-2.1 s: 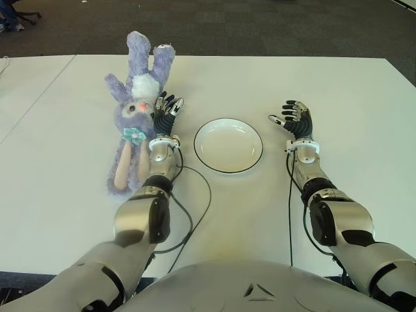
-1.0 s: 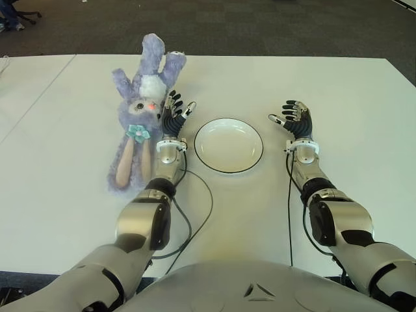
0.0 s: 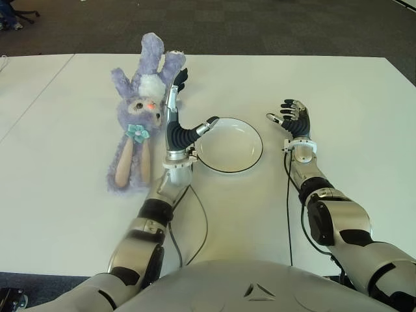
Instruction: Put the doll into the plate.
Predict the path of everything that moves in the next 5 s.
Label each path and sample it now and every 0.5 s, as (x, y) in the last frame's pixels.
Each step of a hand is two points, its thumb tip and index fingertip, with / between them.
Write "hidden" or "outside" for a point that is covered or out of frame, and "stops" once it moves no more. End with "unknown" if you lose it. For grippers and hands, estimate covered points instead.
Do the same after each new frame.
purple plush rabbit doll: (144, 109) (144, 109) (144, 106) (146, 106) (146, 106) (146, 106) (146, 106) (144, 108) (139, 114) (133, 121) (134, 132)
left robot hand: (217, 118)/(185, 70) (198, 120)/(164, 71) (162, 115)/(124, 73) (125, 107)/(74, 73) (122, 100)/(72, 70) (127, 77)/(80, 39) (138, 57)/(108, 28) (154, 69)/(141, 57) (151, 96)/(145, 87) (141, 116)/(134, 103) (139, 141)/(133, 116)

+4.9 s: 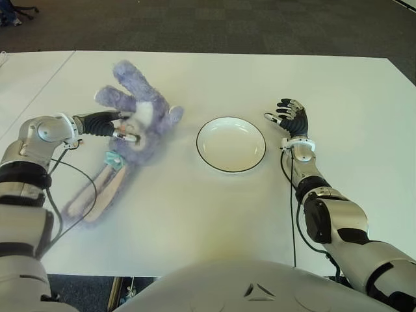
purple plush rabbit doll: (133, 131) (135, 136) (152, 132) (170, 128) (176, 121) (163, 113) (152, 104) (144, 77) (154, 60) (169, 54) (192, 65)
white plate with dark rim: (231, 144) (231, 144) (238, 146) (244, 148) (246, 149) (241, 148) stops
left robot hand: (138, 139)/(132, 115) (144, 150)/(138, 119) (159, 146)/(155, 114) (175, 141)/(172, 110) (179, 133)/(179, 104) (166, 126)/(167, 100) (155, 119)/(157, 92) (148, 99)/(152, 64) (159, 87)/(166, 44) (172, 83)/(183, 38) (192, 90)/(206, 48)

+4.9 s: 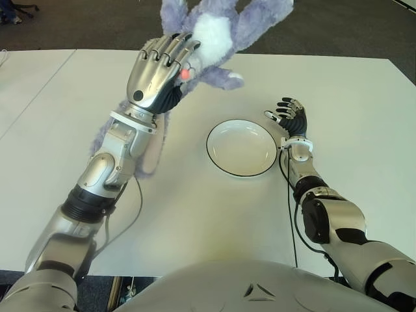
purple plush rabbit doll: (185, 60) (219, 83) (227, 99) (229, 111) (230, 120) (227, 124) (226, 128) (230, 132) (233, 136) (239, 142) (249, 154)
white plate with dark rim: (241, 148) (241, 148) (241, 148) (241, 148) (241, 149) (242, 149) (243, 151) (247, 157) (250, 163) (251, 165) (252, 166)
left robot hand: (186, 87)/(200, 44) (214, 103)/(233, 66) (220, 115)/(239, 85) (223, 126)/(240, 100) (224, 135)/(239, 111) (222, 138)/(236, 114) (221, 141)/(234, 118) (224, 145)/(238, 121) (227, 149)/(241, 124) (232, 156)/(248, 132) (237, 174)/(261, 150)

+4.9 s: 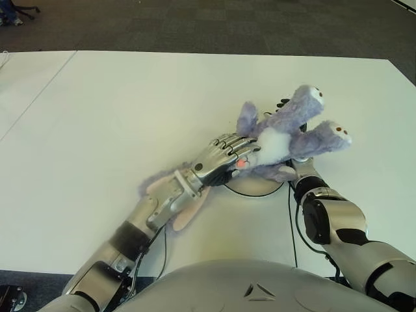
left robot hand: (237, 173)/(260, 149) (237, 179)/(263, 155) (240, 182)/(262, 154) (244, 186)/(261, 153) (247, 192)/(258, 151) (242, 196)/(255, 153) (237, 196)/(254, 150) (232, 175)/(245, 118) (209, 144)/(211, 74) (168, 109)/(153, 42) (138, 83)/(110, 32)

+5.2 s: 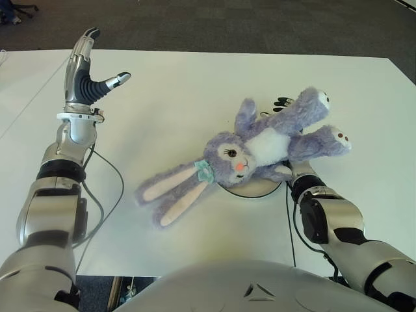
left robot hand: (130, 75)/(99, 31) (145, 92)/(120, 77) (159, 100)/(139, 91) (159, 99)/(140, 92) (163, 102)/(143, 94) (170, 106)/(149, 96) (173, 112)/(154, 96) stops

